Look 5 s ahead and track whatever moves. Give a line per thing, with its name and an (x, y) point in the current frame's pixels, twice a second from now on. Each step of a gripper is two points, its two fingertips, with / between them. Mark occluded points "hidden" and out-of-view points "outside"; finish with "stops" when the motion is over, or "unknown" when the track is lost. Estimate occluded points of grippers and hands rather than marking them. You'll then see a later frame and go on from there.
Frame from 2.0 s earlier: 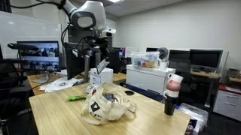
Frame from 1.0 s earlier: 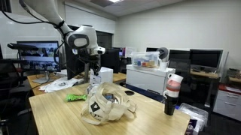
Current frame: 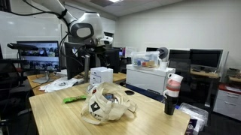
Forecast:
gripper: (108, 68)/(103, 64) (111, 77)/(106, 72) (109, 94)/(104, 87) (106, 100)/(105, 92) (106, 100)/(107, 92) (107, 102)/(109, 93) (109, 104)/(110, 96) (110, 103)/(111, 95) (110, 104)/(110, 96) (111, 104)/(111, 100) (110, 103)/(110, 99)

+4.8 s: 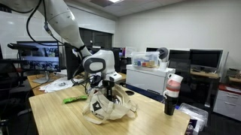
small brown snack packet: hidden hidden (111, 93) (110, 87) (109, 81) (104, 81) (100, 80) (93, 85) (85, 93) stops
gripper: (110, 104)/(110, 101) (111, 98)/(111, 95) (108, 94)/(108, 91) (105, 89)/(104, 86) (109, 79)/(108, 76) (106, 68)/(105, 65) (97, 77)/(95, 74) (95, 86)/(93, 83) (98, 84)/(94, 79) (103, 75)/(98, 70) (106, 79)/(102, 72)

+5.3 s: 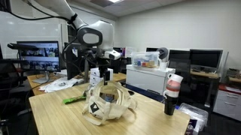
gripper: (105, 85)/(102, 78) (108, 95)/(105, 88) (111, 95)/(107, 87) (113, 98)/(110, 89) (110, 99)/(107, 91) (112, 100)/(110, 92) (114, 98)/(112, 90) (111, 100)/(110, 92) (109, 105)/(109, 97) (110, 103)/(110, 100) (111, 101)/(111, 101)

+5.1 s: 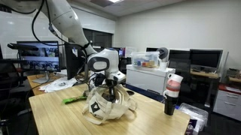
blue and silver snack bar: (108, 97) (109, 91) (111, 82) (113, 73) (108, 67) (98, 71) (94, 77) (89, 84) (84, 90) (78, 92) (73, 95)
gripper: (112, 101)/(112, 100) (114, 93)/(114, 93) (117, 90)/(117, 89) (120, 77)/(120, 76) (113, 68)/(113, 67) (104, 73)/(104, 72) (101, 82)/(101, 81) (102, 84)/(100, 82) (107, 79)/(102, 73) (111, 75)/(107, 69) (112, 83)/(109, 75)

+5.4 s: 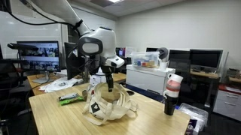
gripper: (110, 91)/(108, 83) (110, 97)/(108, 89) (112, 96)/(110, 87) (112, 97)/(110, 88) (108, 103)/(107, 92) (109, 104)/(108, 94) (110, 102)/(108, 93) (109, 108)/(107, 100) (109, 113)/(106, 104) (109, 114)/(106, 107) (109, 112)/(108, 110)

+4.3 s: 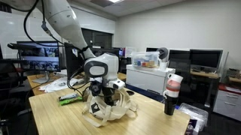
shiny foil packet: (116, 104) (116, 103) (119, 102) (123, 102) (122, 102) stops
gripper: (109, 114)/(106, 106) (109, 113)/(108, 109) (110, 108)/(110, 108) (113, 99)/(113, 99) (111, 98)/(111, 98) (112, 99)/(111, 96) (112, 97)/(109, 91) (109, 97)/(106, 91) (107, 100)/(107, 93) (104, 103)/(104, 96) (104, 103)/(104, 100)

